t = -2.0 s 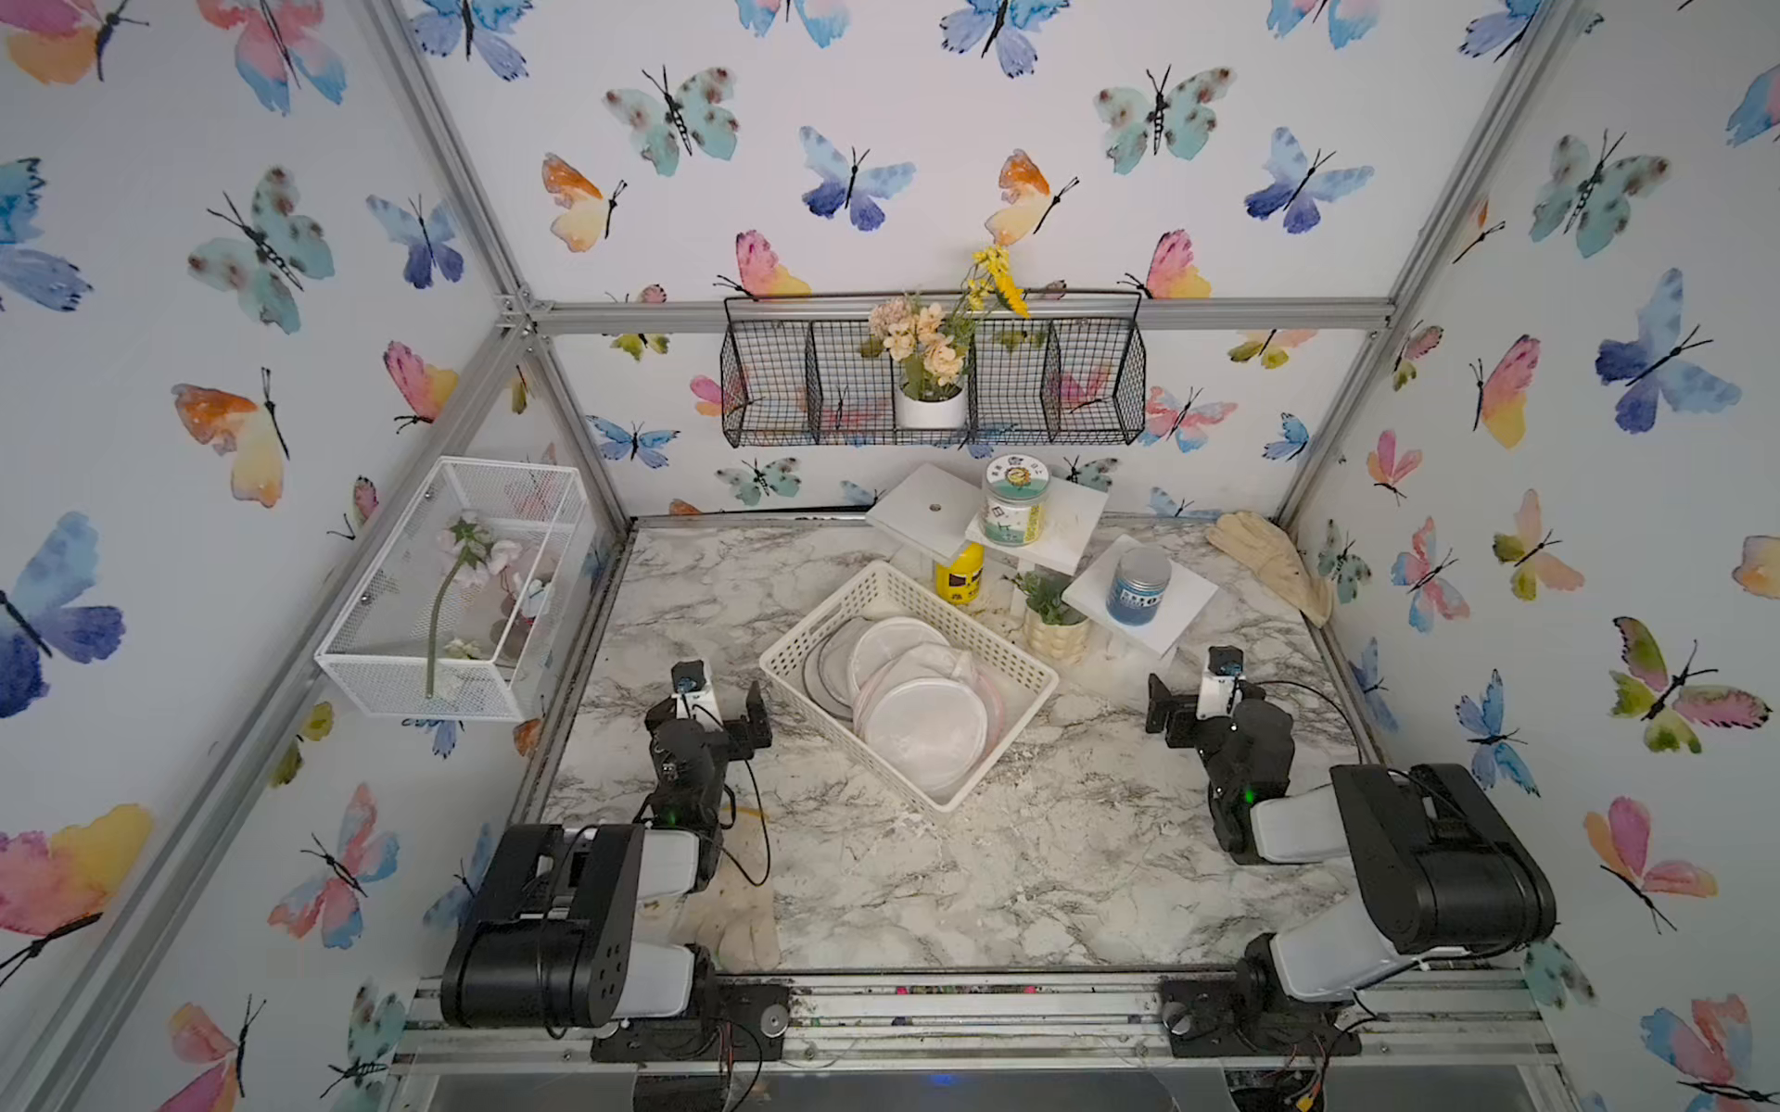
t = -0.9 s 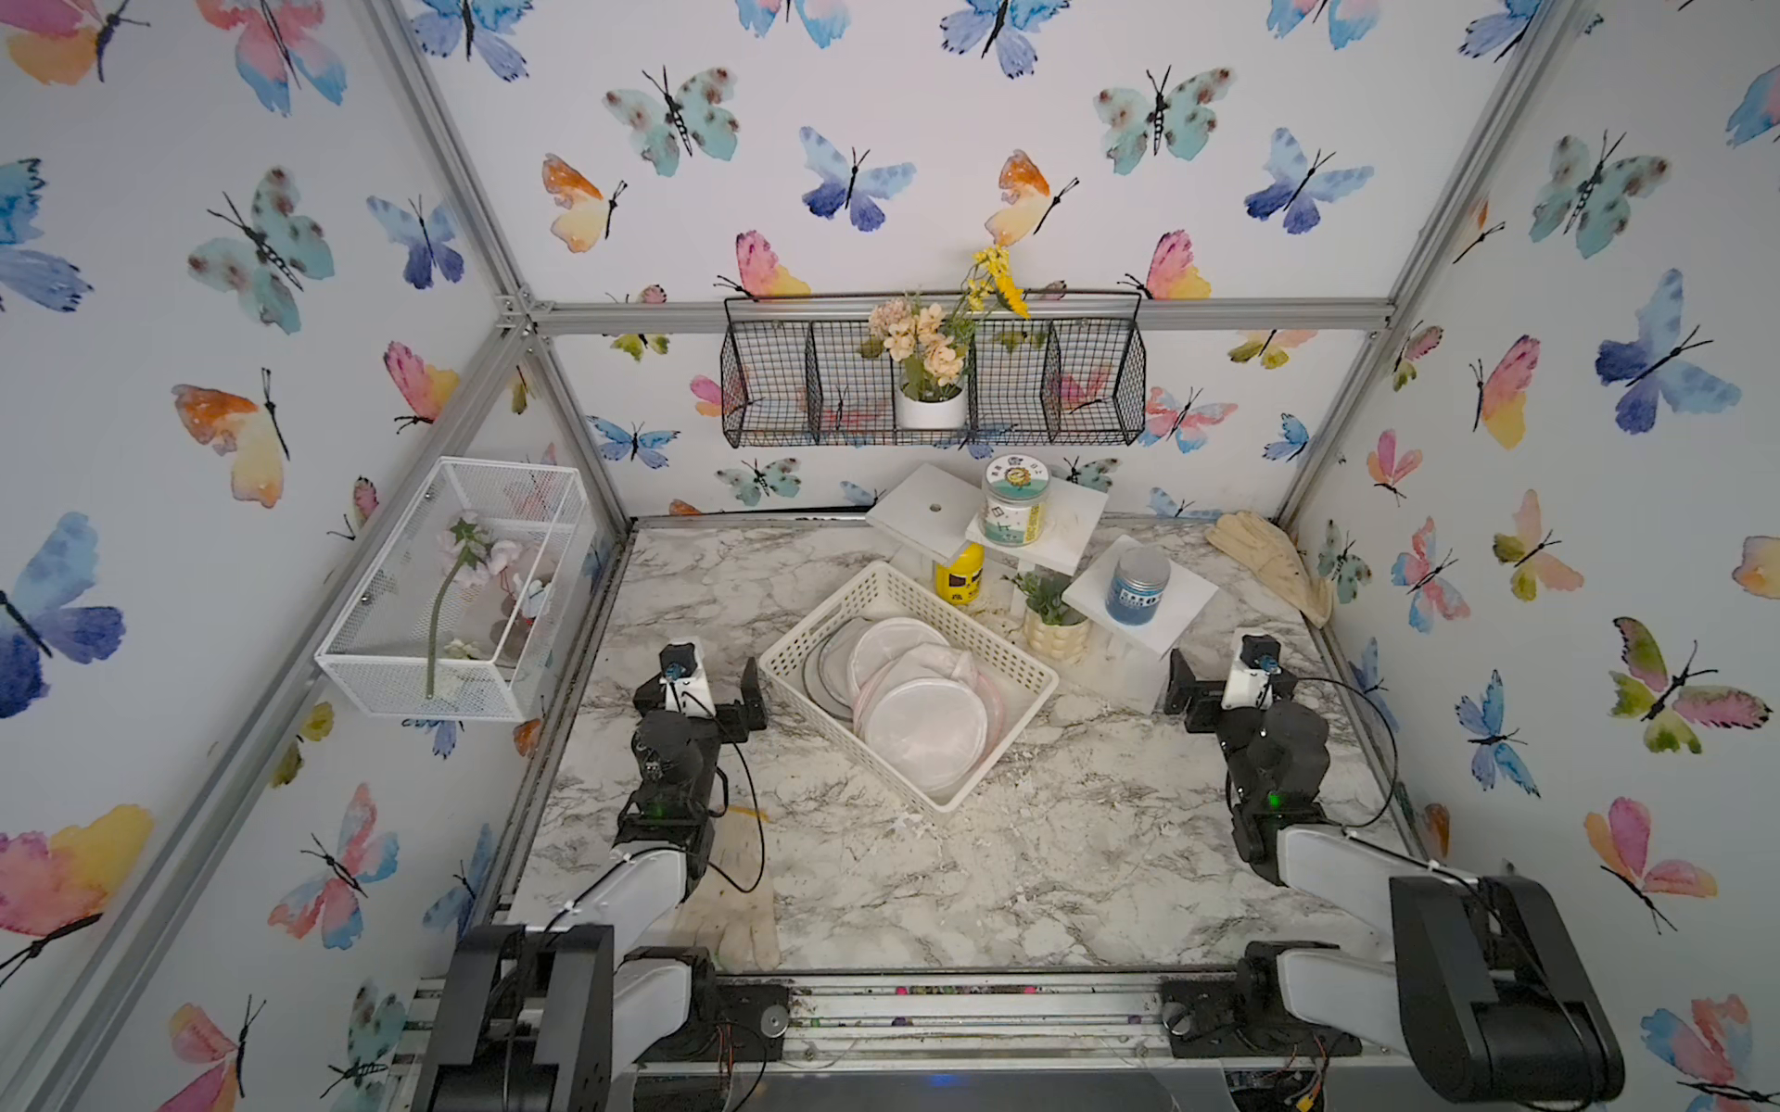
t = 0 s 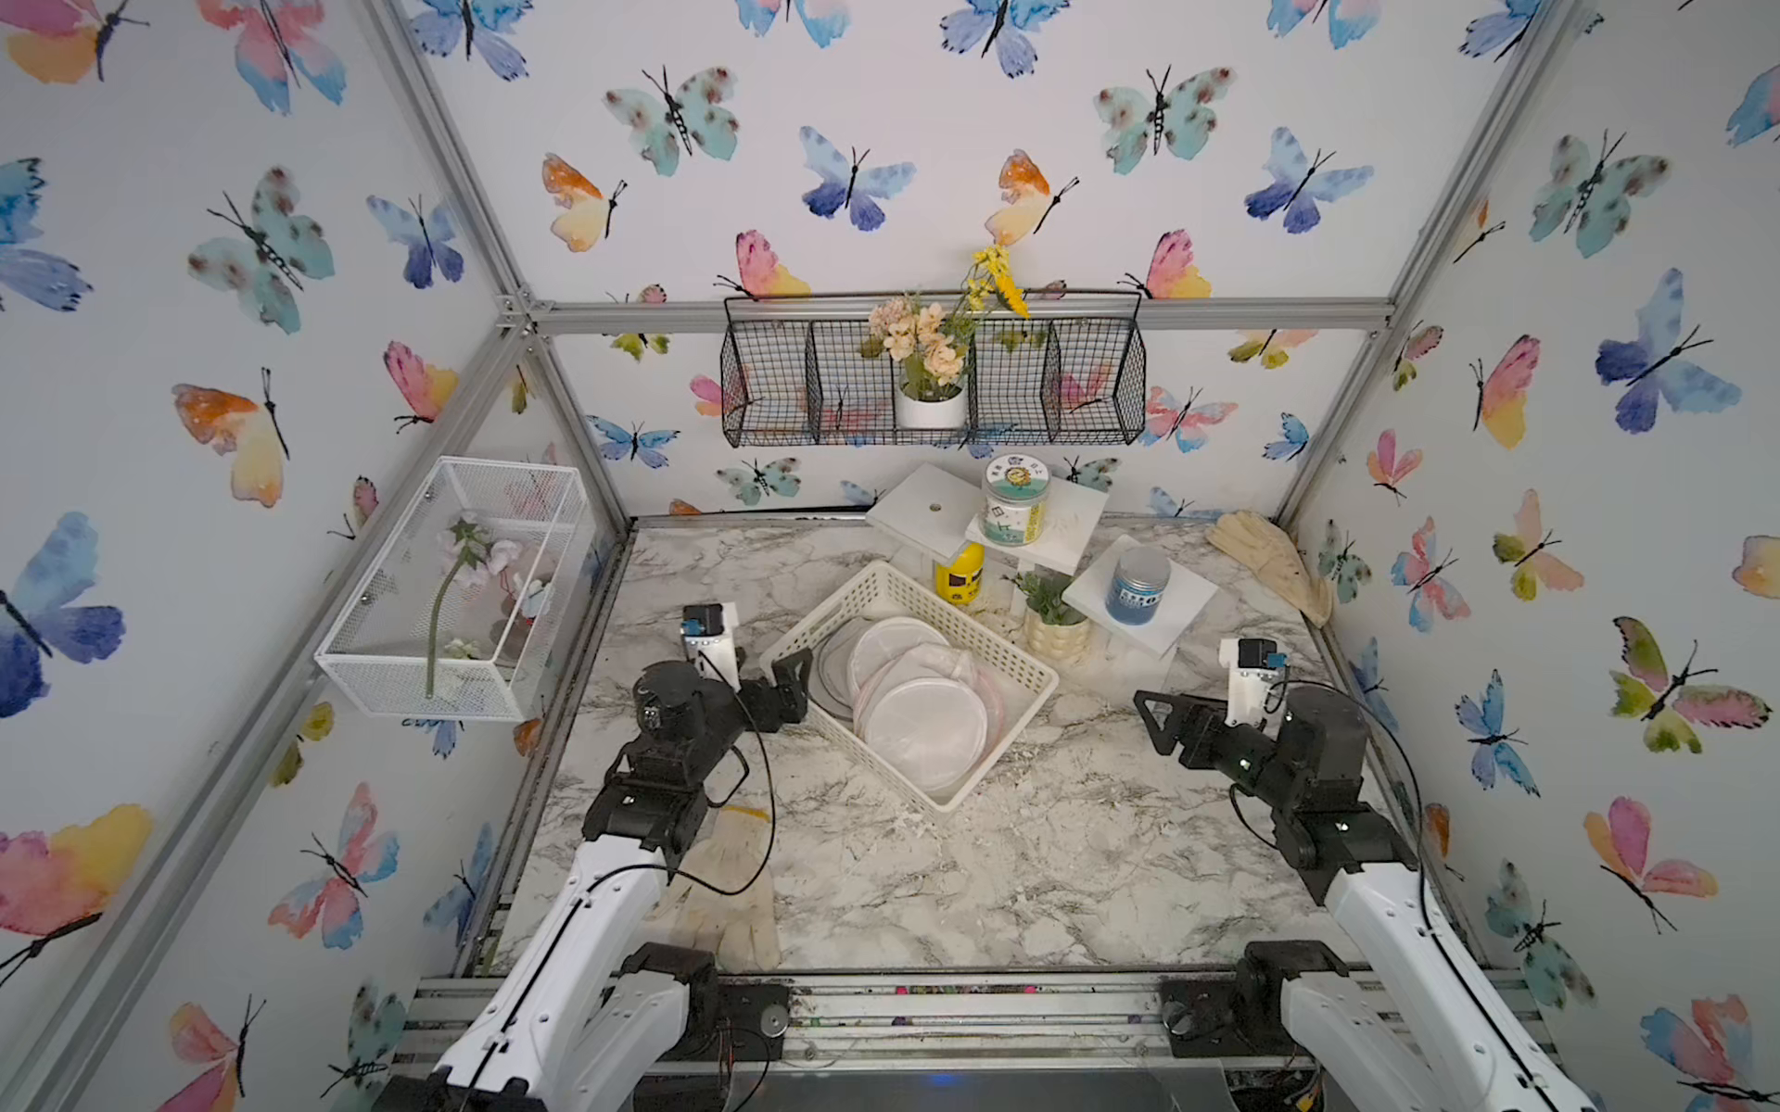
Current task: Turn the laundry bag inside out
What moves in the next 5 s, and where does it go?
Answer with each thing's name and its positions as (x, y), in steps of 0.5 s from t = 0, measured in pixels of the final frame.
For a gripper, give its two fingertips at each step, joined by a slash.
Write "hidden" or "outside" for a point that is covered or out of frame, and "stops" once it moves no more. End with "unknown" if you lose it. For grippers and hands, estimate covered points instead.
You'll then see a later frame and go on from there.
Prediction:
white mesh laundry bag with pink trim: (926, 706) (926, 706) (928, 706) (911, 680) (881, 636) (851, 593) (868, 597) (933, 636) (960, 634) (954, 634) (943, 651)
cream plastic basket: (907, 684) (907, 684) (907, 684) (900, 679) (889, 670) (878, 661) stops
robot's left gripper: (747, 651)/(811, 654) (865, 668)/(911, 708) (896, 669)/(915, 694) (905, 677)/(906, 679) (848, 609)/(850, 611) (799, 567)/(801, 567) (810, 569)/(811, 568) (900, 620)/(900, 618) (894, 614)/(894, 611) (890, 629)/(890, 626) (888, 639)/(889, 636)
robot's right gripper: (1138, 694)/(1177, 699) (1119, 700)/(1154, 694) (1115, 695)/(1150, 690) (1101, 688)/(1134, 684) (1001, 715)/(1036, 721) (943, 677)/(976, 688) (996, 672)/(1041, 647) (971, 709)/(1019, 642) (999, 710)/(1052, 650) (997, 630)/(1069, 581) (976, 653)/(1024, 596)

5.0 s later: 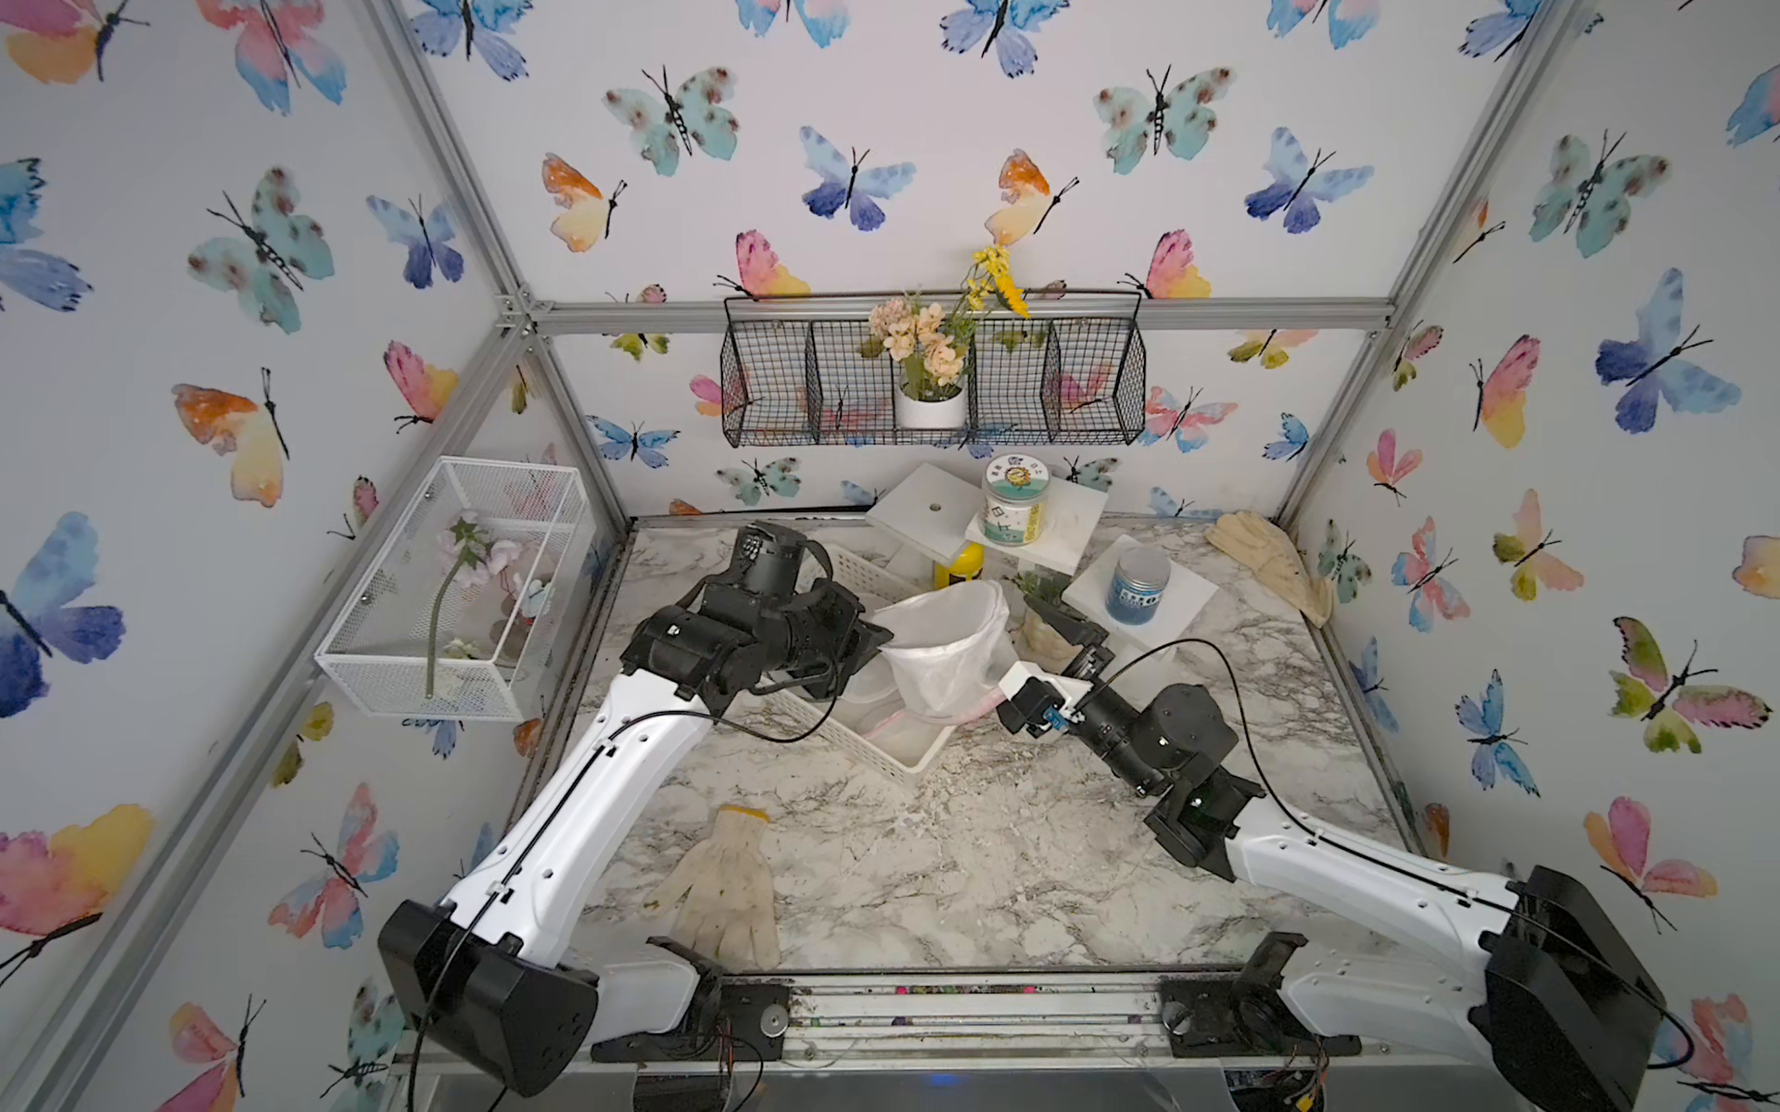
white mesh laundry bag with pink trim: (943, 651) (923, 667) (904, 681) (941, 660) (978, 639) (997, 639) (1002, 637) (1001, 651) (996, 674) (990, 698) (979, 711)
robot's left gripper: (888, 639)/(889, 636) (871, 655)/(872, 653) (862, 644)/(876, 625) (724, 520)/(786, 501) (925, 610)/(984, 692) (929, 597)/(975, 650) (947, 603)/(981, 641) (961, 601)/(963, 603) (963, 586)/(965, 588) (926, 582)/(962, 610) (873, 591)/(927, 655)
robot's right gripper: (976, 653)/(1024, 596) (942, 661)/(967, 613) (936, 665)/(936, 663) (970, 615)/(971, 614) (993, 605)/(994, 605) (1004, 624)/(1005, 624) (1003, 623)/(1004, 622) (1024, 639)/(1025, 638) (1019, 703)/(1020, 701) (1014, 711)/(1015, 710) (1002, 713)/(1003, 712)

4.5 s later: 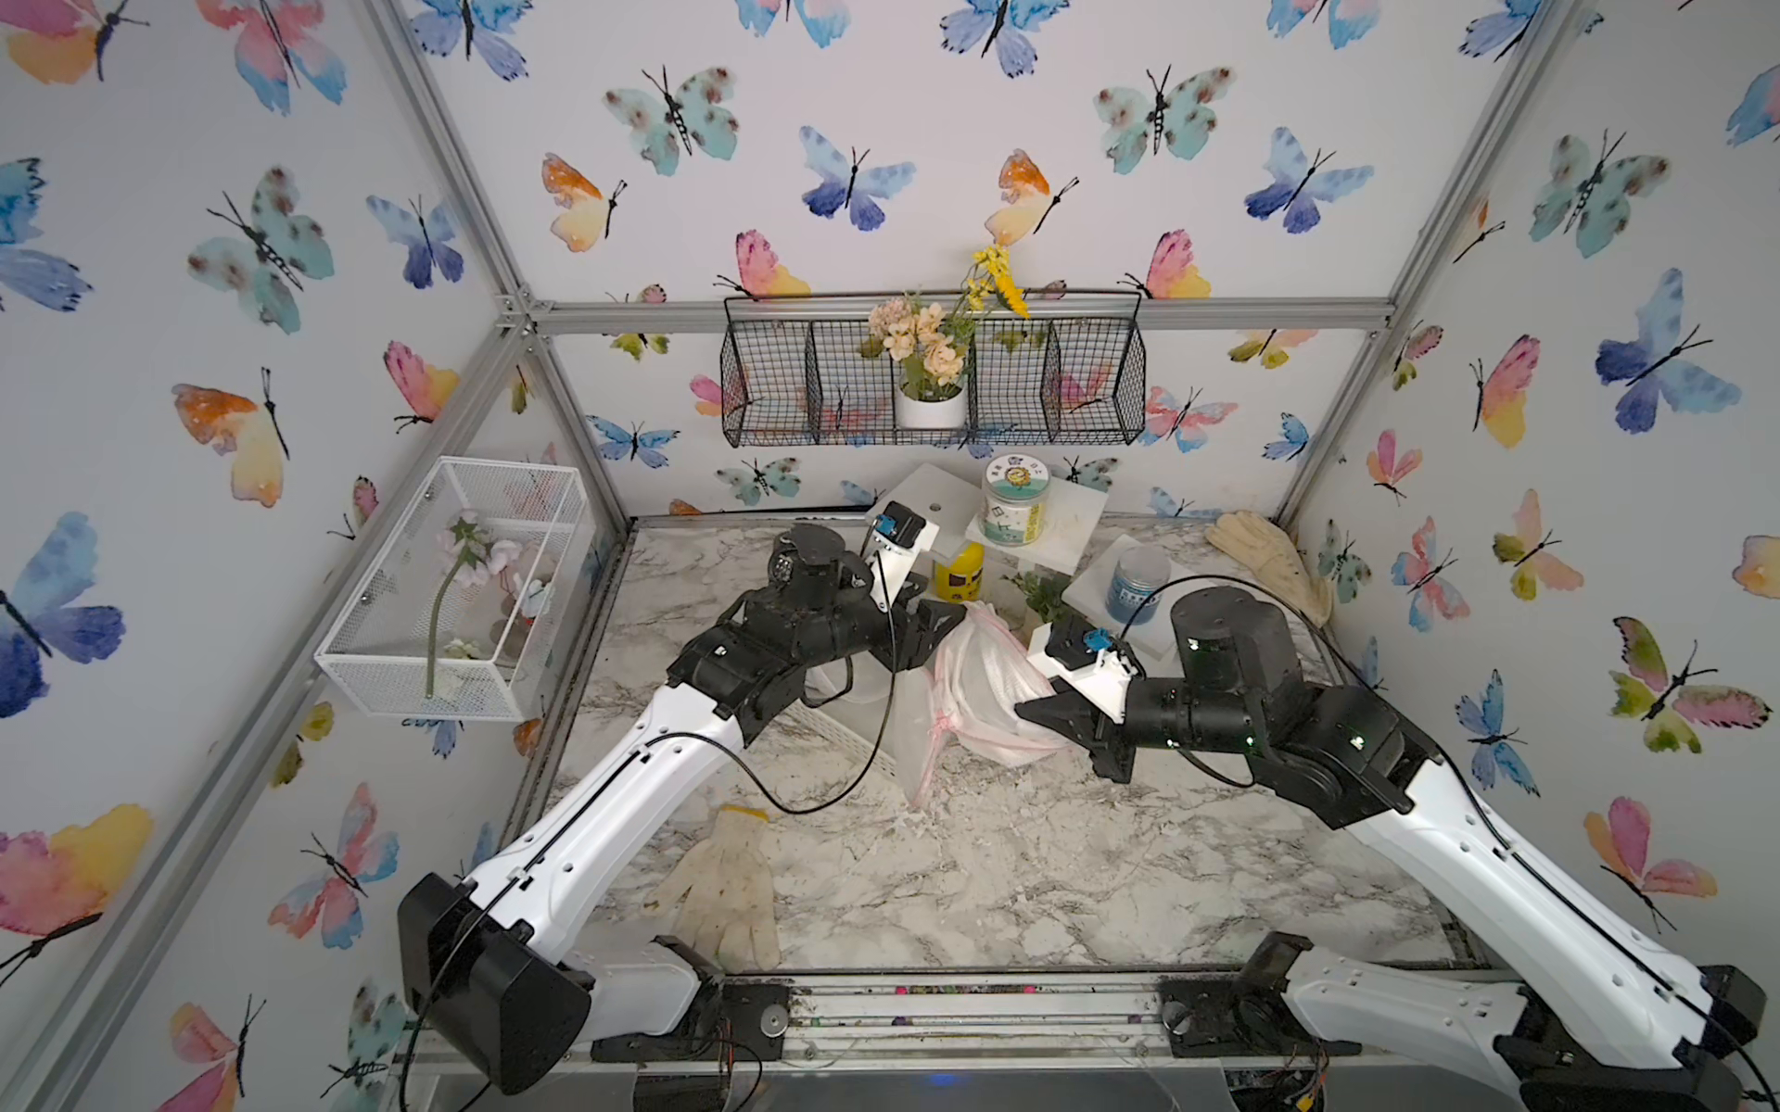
white mesh laundry bag with pink trim: (990, 698) (979, 711) (968, 724) (960, 737) (973, 739) (981, 734) (979, 721) (977, 702) (982, 726) (990, 761) (994, 780)
robot's left gripper: (926, 582)/(962, 610) (873, 591)/(927, 655) (946, 629)/(960, 719) (952, 638)/(965, 734) (964, 655)/(968, 706) (967, 690)/(967, 692) (961, 678)/(962, 682) (948, 647)/(950, 651) (986, 713)/(986, 717) (975, 760)/(975, 765) (952, 727)/(952, 732)
robot's right gripper: (1014, 711)/(1015, 710) (1002, 713)/(1003, 712) (993, 720)/(994, 719) (986, 713)/(986, 712) (1000, 706)/(1000, 704) (1001, 695)/(1004, 681) (1038, 720)/(1075, 665) (1030, 672)/(1032, 669) (1031, 581)/(1032, 580) (987, 662)/(999, 639) (1003, 696)/(1028, 674)

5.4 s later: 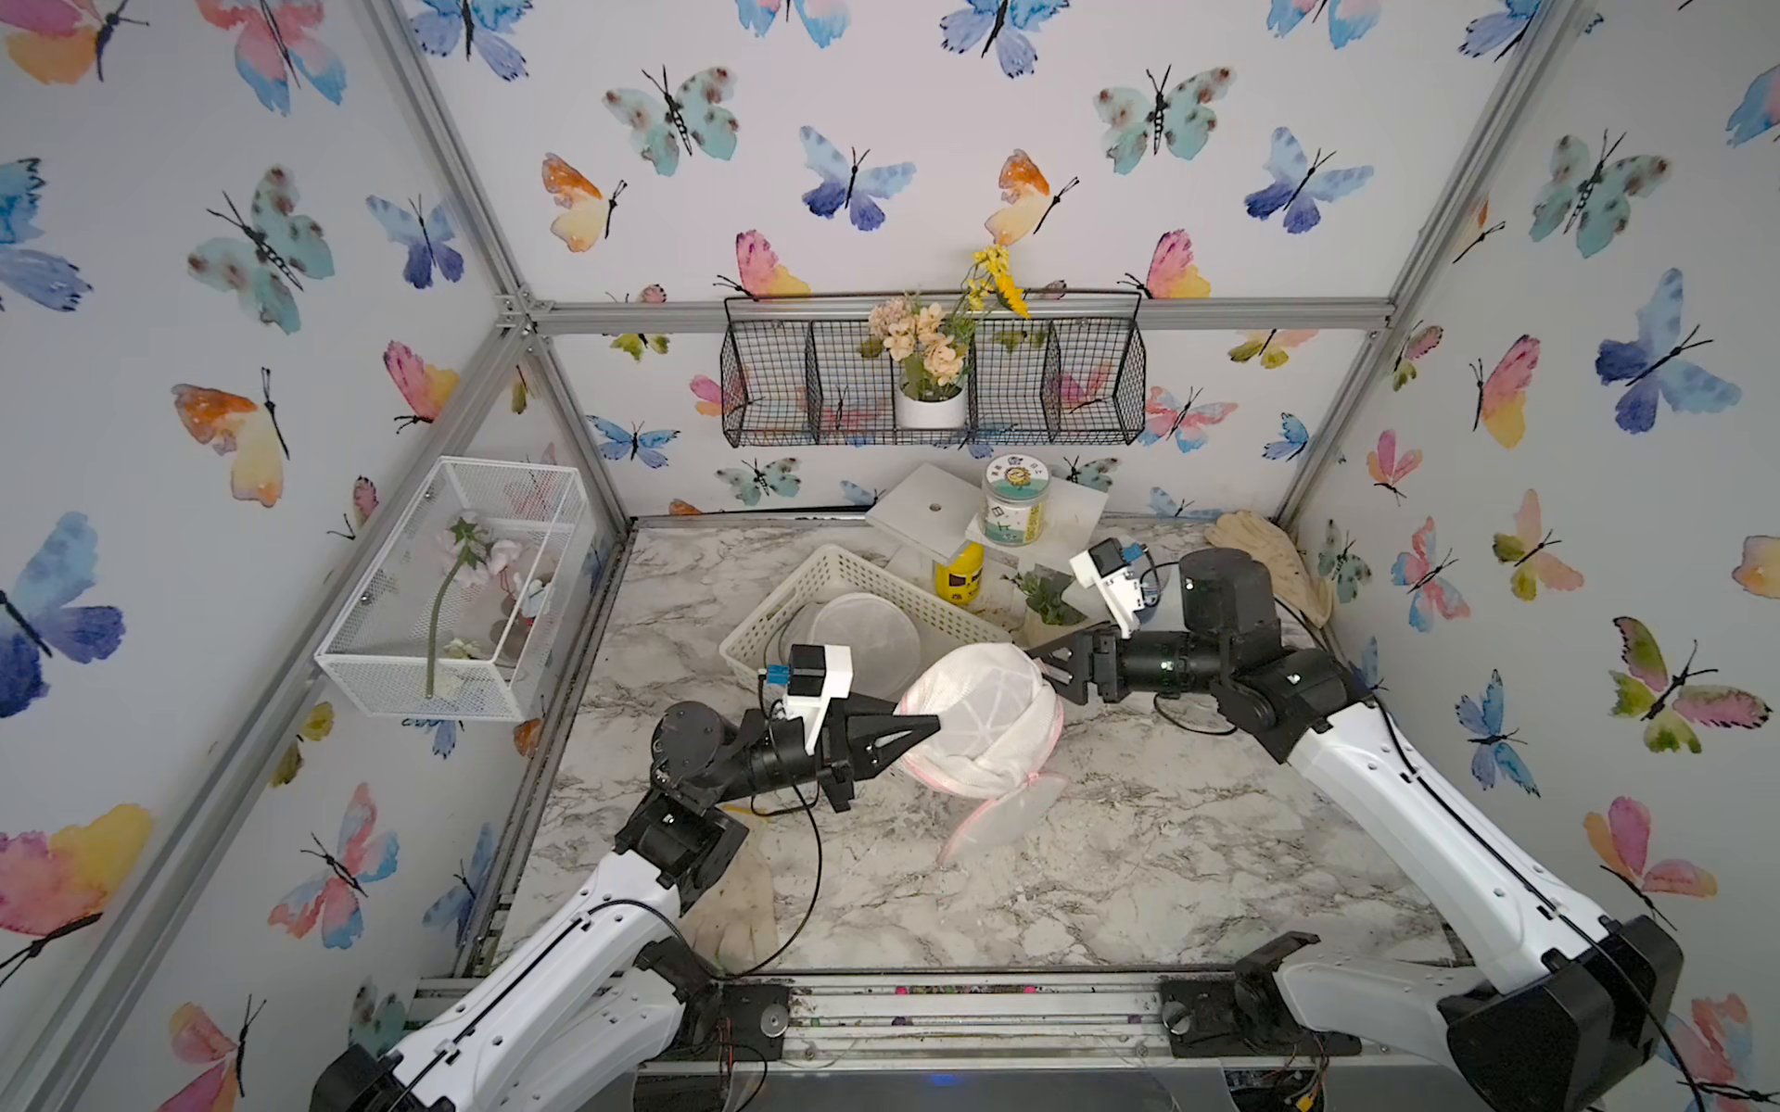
robot's left gripper: (934, 712)/(935, 716) (946, 703)/(947, 707) (951, 699)/(951, 703) (965, 717)/(965, 721) (967, 695)/(968, 698) (974, 707)/(974, 711) (978, 712)/(979, 716) (980, 713)/(980, 716) (984, 715)/(984, 719) (985, 738)/(985, 742) (983, 746)/(982, 751)
robot's right gripper: (1015, 660)/(1039, 652) (1030, 645)/(1053, 628) (1040, 632)/(1040, 632) (1013, 668)/(1027, 662) (1096, 655)/(1145, 620) (1040, 694)/(1056, 638) (1044, 655)/(1052, 624) (1042, 635)/(1042, 635) (1033, 622)/(1033, 622) (1032, 677)/(1045, 648) (1063, 729)/(1079, 675)

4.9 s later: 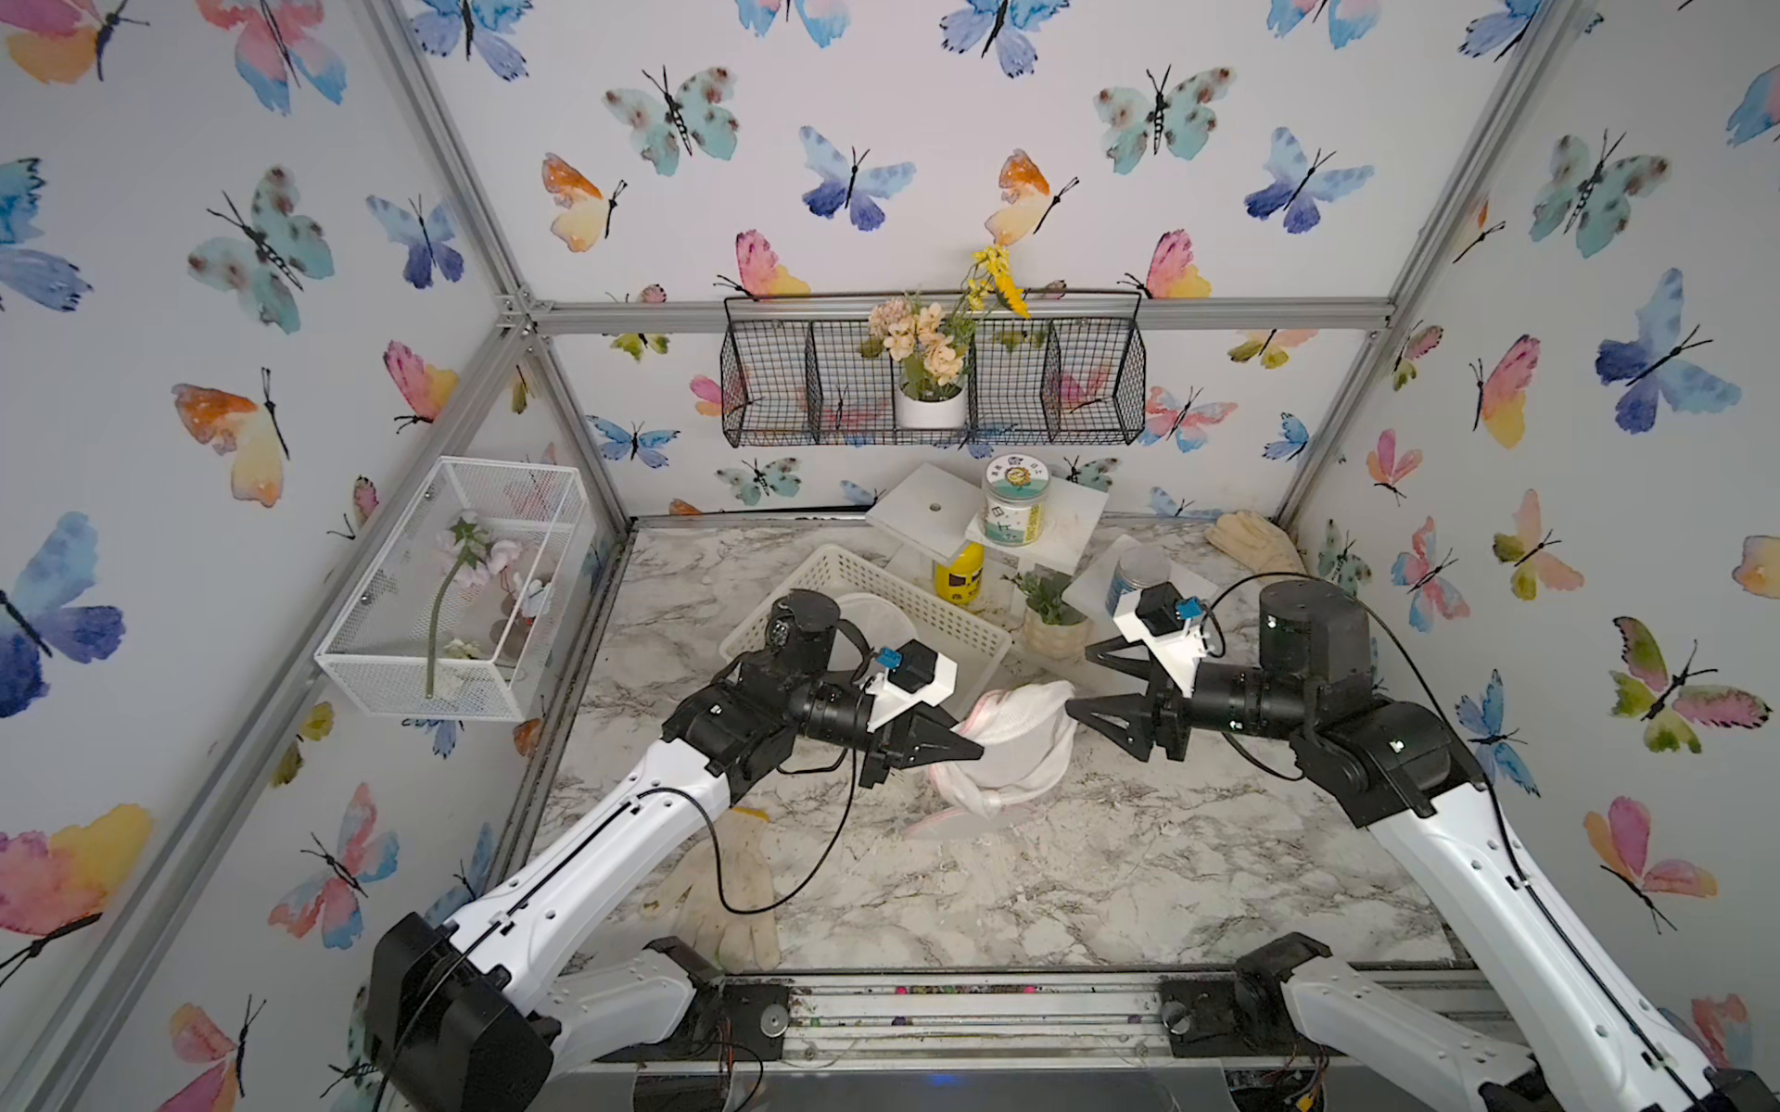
white mesh laundry bag with pink trim: (1004, 748) (999, 762) (1007, 762) (1014, 748) (1017, 739) (1020, 729) (1019, 740) (1025, 716) (1032, 678) (1010, 701) (1004, 688)
robot's left gripper: (982, 746)/(982, 750) (981, 752)/(981, 756) (988, 725)/(986, 753) (936, 643)/(970, 715) (972, 663)/(1003, 697) (974, 673)/(976, 675) (973, 638)/(975, 639) (955, 654)/(973, 674) (920, 679)/(944, 704) (942, 642)/(960, 675) (955, 656)/(955, 657)
robot's right gripper: (1064, 711)/(1084, 660) (1040, 729)/(1048, 679) (1028, 734)/(1028, 732) (1030, 725)/(1030, 723) (1031, 718)/(1031, 717) (1035, 714)/(1035, 712) (1025, 730)/(1025, 728) (1037, 718)/(1037, 716) (1047, 674)/(1047, 672) (1021, 689)/(1021, 687) (1020, 693)/(1021, 692)

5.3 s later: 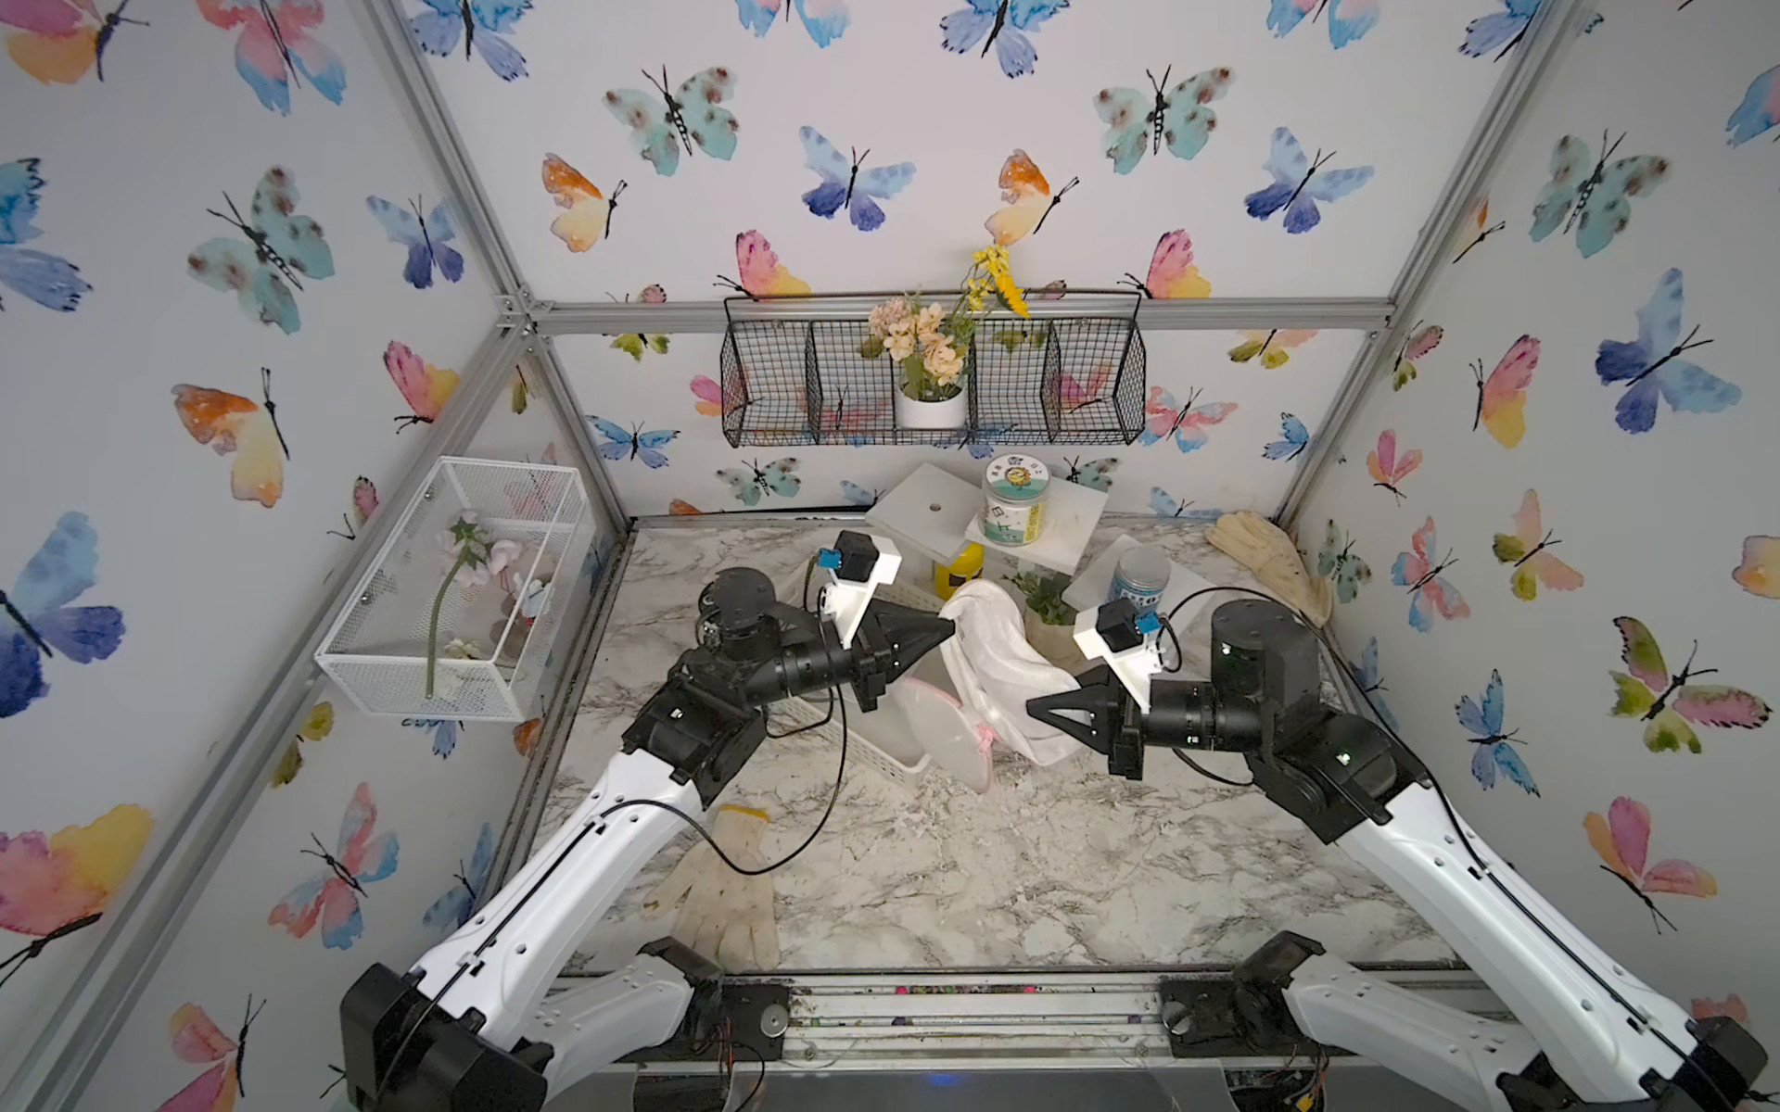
white mesh laundry bag with pink trim: (1001, 681) (1018, 712) (1021, 698) (1007, 730) (994, 738) (981, 727) (971, 696) (985, 678) (986, 676) (979, 679) (968, 684)
robot's left gripper: (949, 619)/(950, 621) (966, 611)/(967, 611) (929, 655)/(949, 676) (955, 635)/(971, 708) (983, 683)/(982, 733) (986, 715)/(986, 718) (967, 672)/(967, 674) (971, 654)/(972, 656) (969, 658)/(969, 661) (963, 684)/(963, 687) (952, 645)/(952, 645)
robot's right gripper: (1025, 710)/(1026, 708) (1017, 719)/(1017, 717) (1033, 691)/(1034, 689) (1017, 724)/(1017, 722) (1006, 719)/(1006, 717) (1006, 698)/(1015, 656) (1049, 736)/(1072, 705) (1028, 727)/(1044, 693) (1043, 692)/(1044, 692) (997, 666)/(1005, 655) (1071, 710)/(1112, 670)

